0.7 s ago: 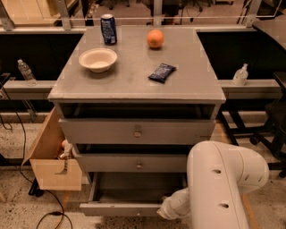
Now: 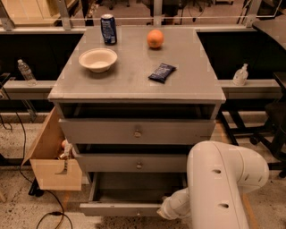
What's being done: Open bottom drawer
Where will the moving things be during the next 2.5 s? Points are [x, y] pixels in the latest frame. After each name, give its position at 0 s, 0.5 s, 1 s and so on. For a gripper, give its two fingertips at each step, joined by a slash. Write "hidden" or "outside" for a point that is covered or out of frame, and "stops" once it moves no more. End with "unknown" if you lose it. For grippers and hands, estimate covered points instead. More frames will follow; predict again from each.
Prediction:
white robot gripper: [157, 212]/[162, 204] [157, 212]/[162, 204] [156, 216]/[163, 201] [154, 225]/[167, 196] [153, 227]/[169, 193] [152, 226]/[166, 188]

